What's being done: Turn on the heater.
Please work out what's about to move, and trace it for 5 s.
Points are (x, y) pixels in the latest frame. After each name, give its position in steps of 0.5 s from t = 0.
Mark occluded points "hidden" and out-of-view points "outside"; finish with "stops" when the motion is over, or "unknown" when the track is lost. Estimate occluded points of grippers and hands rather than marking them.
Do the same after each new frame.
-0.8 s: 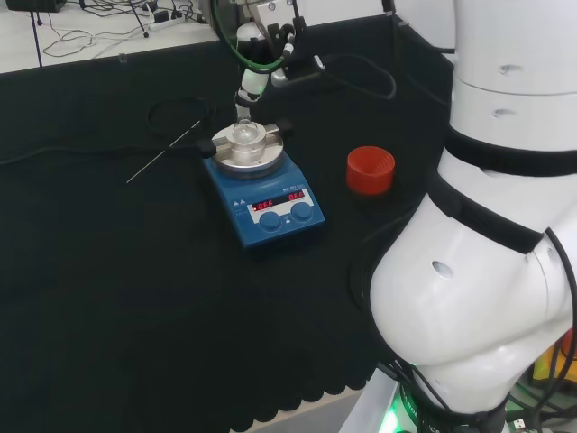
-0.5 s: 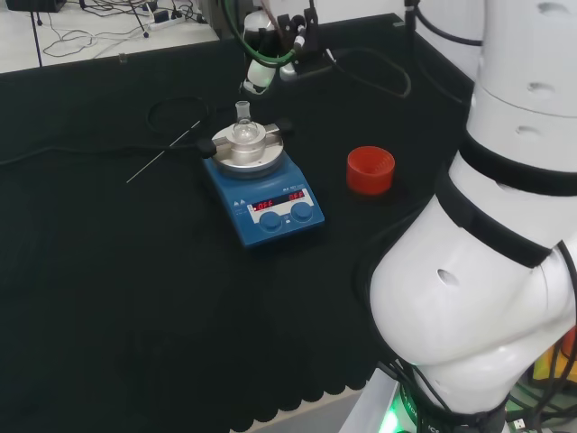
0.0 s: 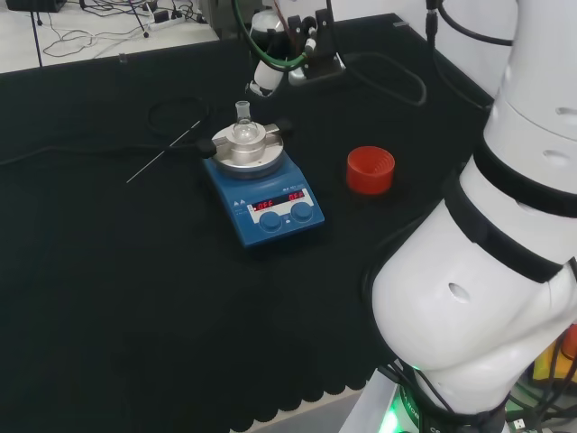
robot's hand: (259, 80) (279, 117) (294, 157) (298, 178) (298, 197) (293, 213) (295, 216) (299, 220) (299, 221) (300, 225) (298, 227)

